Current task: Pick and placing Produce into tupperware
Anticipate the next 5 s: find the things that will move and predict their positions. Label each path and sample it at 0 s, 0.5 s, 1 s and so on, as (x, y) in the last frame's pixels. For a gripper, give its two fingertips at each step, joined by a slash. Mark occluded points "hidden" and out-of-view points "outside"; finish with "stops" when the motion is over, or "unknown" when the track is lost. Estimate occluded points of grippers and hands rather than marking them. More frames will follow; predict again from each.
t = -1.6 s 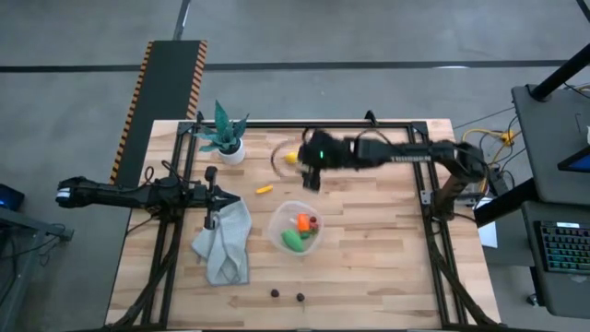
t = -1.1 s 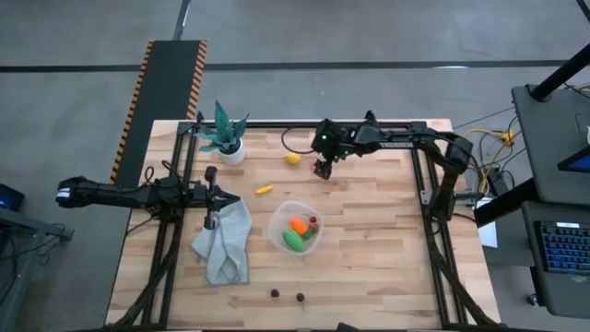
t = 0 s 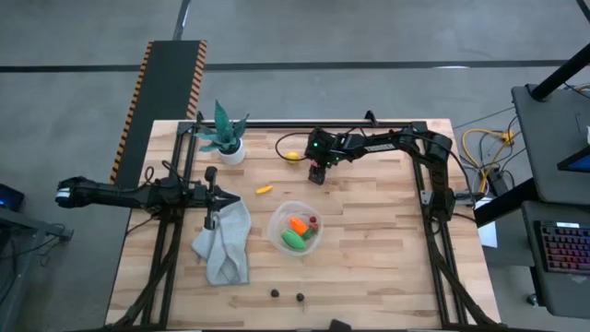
pink toy fruit: (313, 166) (313, 169) (313, 172) (311, 198) hidden hidden (289, 211) stops
robot's right gripper: (310, 170)/(313, 161) (313, 168)/(314, 165) (316, 167)/(317, 165) (308, 203)/(309, 200) (310, 221)/(310, 218) (309, 225)/(309, 219) (298, 222)/(297, 210) (290, 168)/(293, 153) (291, 161)/(291, 147) (290, 162)/(290, 145) (291, 167)/(291, 152)

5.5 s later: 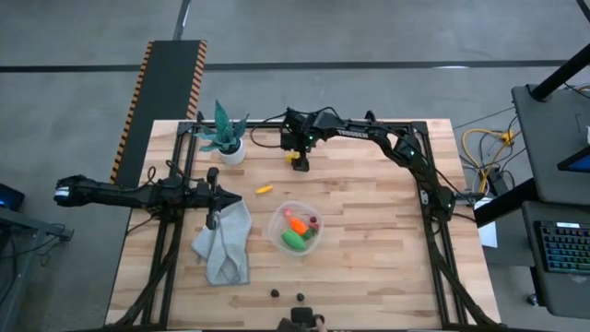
yellow toy lemon: (292, 158) (292, 158) (292, 158) (293, 158) (294, 158) (294, 176) (292, 203) hidden (301, 215) stops
robot's right gripper: (292, 165)/(292, 150) (291, 166)/(292, 151) (292, 167)/(293, 153) (293, 163)/(294, 153) (298, 159)/(299, 151) (296, 181)/(295, 171) (294, 218)/(292, 207) (297, 222)/(295, 212) (296, 223)/(294, 207) (272, 206)/(269, 192) (268, 192)/(265, 179)

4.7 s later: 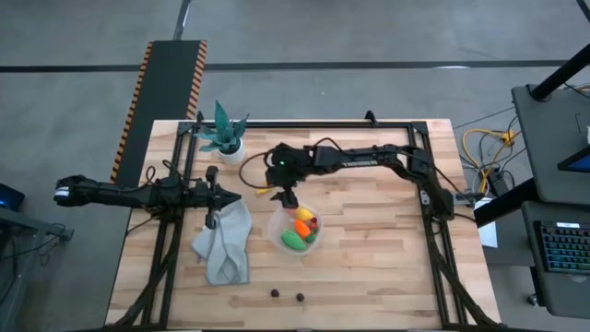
robot's left gripper: (241, 197)/(241, 197) (241, 198)/(241, 198) (240, 196)/(240, 196) (240, 195)/(240, 195) (241, 196)/(241, 196) (246, 182)/(246, 184) (270, 175)/(273, 187) (264, 177)/(266, 189) (262, 184)/(263, 195) (264, 183)/(265, 194) (266, 189)/(266, 193)
robot's right gripper: (271, 200)/(268, 187) (282, 192)/(280, 185) (349, 203)/(349, 203) (361, 222)/(361, 222) (366, 197)/(366, 197) (370, 194)/(370, 194) (362, 199)/(362, 194) stops

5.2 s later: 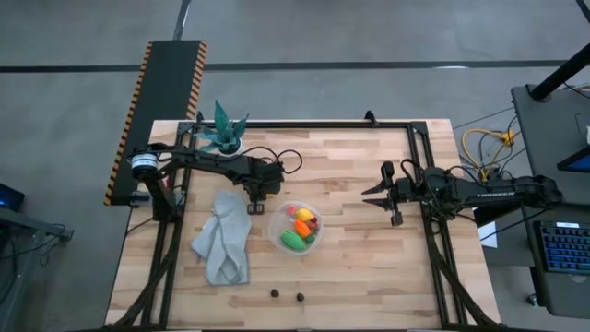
robot's left gripper: (266, 192)/(266, 192) (266, 185)/(266, 185) (286, 203)/(286, 203) (292, 213)/(292, 213) (295, 208)/(292, 215) (288, 239)/(284, 249) (284, 265)/(280, 277) (275, 280)/(272, 294) (279, 287)/(277, 301) stops

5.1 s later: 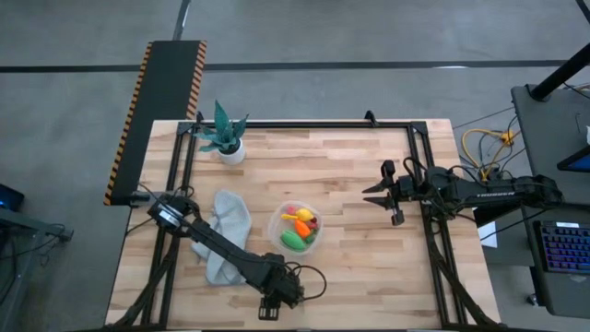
robot's left gripper: (278, 289)/(276, 302) (278, 289)/(276, 302) (276, 289)/(275, 296) (276, 291)/(275, 295) (274, 288)/(274, 293) (280, 259)/(279, 263) (289, 223)/(288, 228) (290, 212)/(289, 222) (293, 239)/(290, 249) (300, 281)/(293, 289) (306, 287)/(296, 296)

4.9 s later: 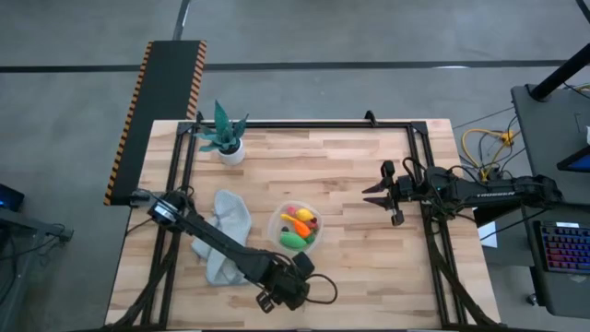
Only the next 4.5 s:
robot's left gripper: (301, 285)/(293, 293) (310, 290)/(298, 300) (307, 295)/(295, 305) (308, 296)/(297, 304) (306, 298)/(302, 300) (310, 297)/(306, 300) (309, 253)/(306, 256) (292, 216)/(290, 220) (297, 216)/(293, 230) (309, 203)/(309, 204)

